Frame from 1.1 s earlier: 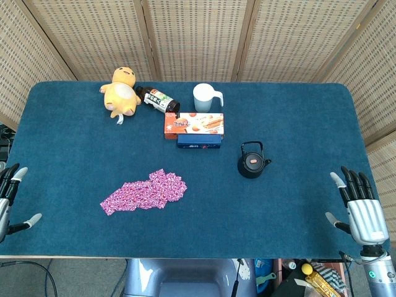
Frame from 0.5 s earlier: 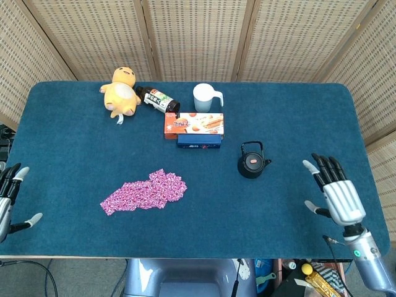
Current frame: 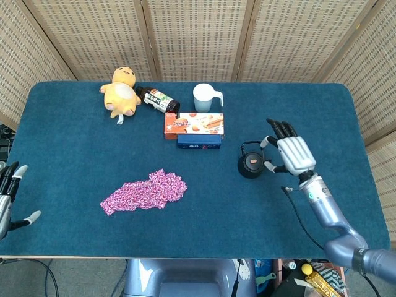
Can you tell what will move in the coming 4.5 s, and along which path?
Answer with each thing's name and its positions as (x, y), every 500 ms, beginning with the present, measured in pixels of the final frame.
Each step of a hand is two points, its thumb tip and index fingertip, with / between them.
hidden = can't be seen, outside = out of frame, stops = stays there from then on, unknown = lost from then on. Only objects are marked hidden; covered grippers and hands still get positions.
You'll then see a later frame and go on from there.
black teapot lid with orange knob: (253, 161) (253, 161) (253, 161) (253, 161) (253, 161) (255, 160) (256, 166) (258, 192) (260, 199) (260, 197)
right robot hand: (265, 163)/(262, 146) (254, 159)/(253, 150) (252, 161)/(253, 155) (253, 162)/(252, 157) (254, 163)/(252, 159) (256, 161)/(254, 158) (258, 167)/(256, 163) (261, 194)/(257, 189) (266, 203)/(258, 191) (273, 207)/(259, 177)

